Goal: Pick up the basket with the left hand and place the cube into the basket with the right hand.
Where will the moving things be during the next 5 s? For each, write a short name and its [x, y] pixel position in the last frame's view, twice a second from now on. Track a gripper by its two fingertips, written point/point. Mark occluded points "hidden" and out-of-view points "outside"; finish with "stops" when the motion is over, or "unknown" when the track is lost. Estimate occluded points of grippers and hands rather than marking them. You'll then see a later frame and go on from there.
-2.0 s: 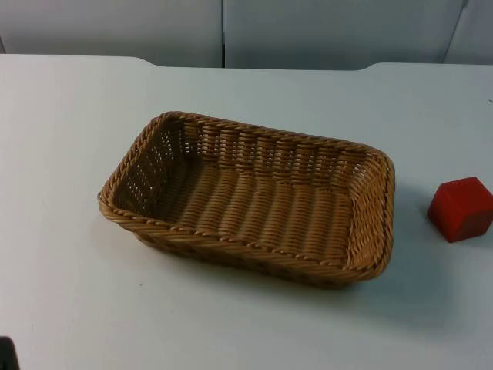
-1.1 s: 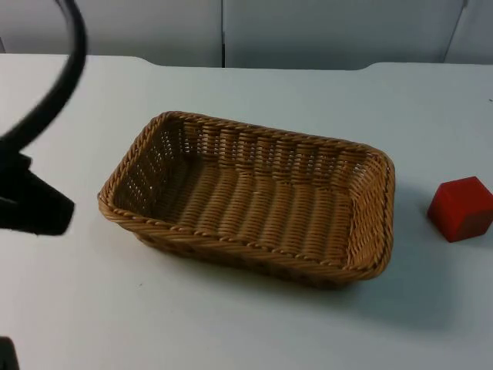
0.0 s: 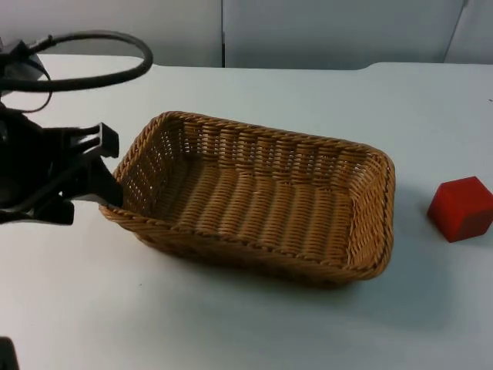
brown wicker basket: [251, 199] [251, 199] [251, 199] [250, 197] [256, 161] [256, 98] [227, 108] [231, 113] [231, 113] [228, 112] [222, 108]
left gripper: [121, 203]/[72, 222] [134, 180]/[88, 196] [140, 209]/[96, 221] [130, 205]/[103, 214] [129, 171]/[107, 180] [118, 113]/[95, 125] [88, 118]/[65, 131] [91, 121]/[68, 134] [91, 121]/[68, 134] [89, 120]/[66, 133] [85, 117]/[62, 130]

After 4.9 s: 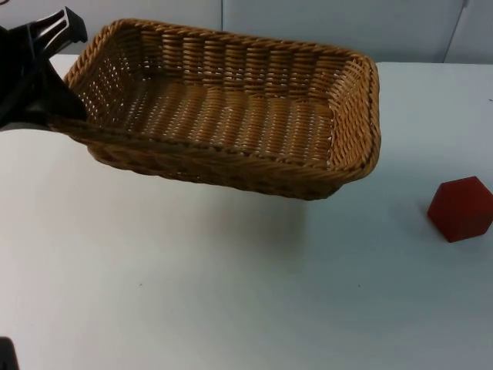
right gripper: outside outside outside outside [471, 197]/[491, 197] [457, 199]/[491, 199] [436, 208]/[491, 204] [441, 218]/[486, 205] outside outside outside

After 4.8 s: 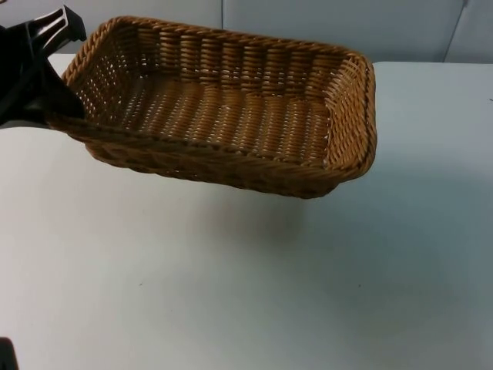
brown wicker basket: [219, 106] [216, 110] [215, 113] [215, 113] [228, 134] [244, 160] [260, 186] [263, 191] stops
red cube: hidden hidden [244, 124] [251, 124] [259, 146] [270, 174] [280, 201] [282, 207] stops
left gripper: [83, 116]/[61, 129] [82, 116]/[60, 129] [82, 118]/[60, 130] [81, 117]/[59, 130] [99, 119]/[74, 137] [122, 122]/[92, 147] [145, 124]/[110, 156] outside outside outside outside

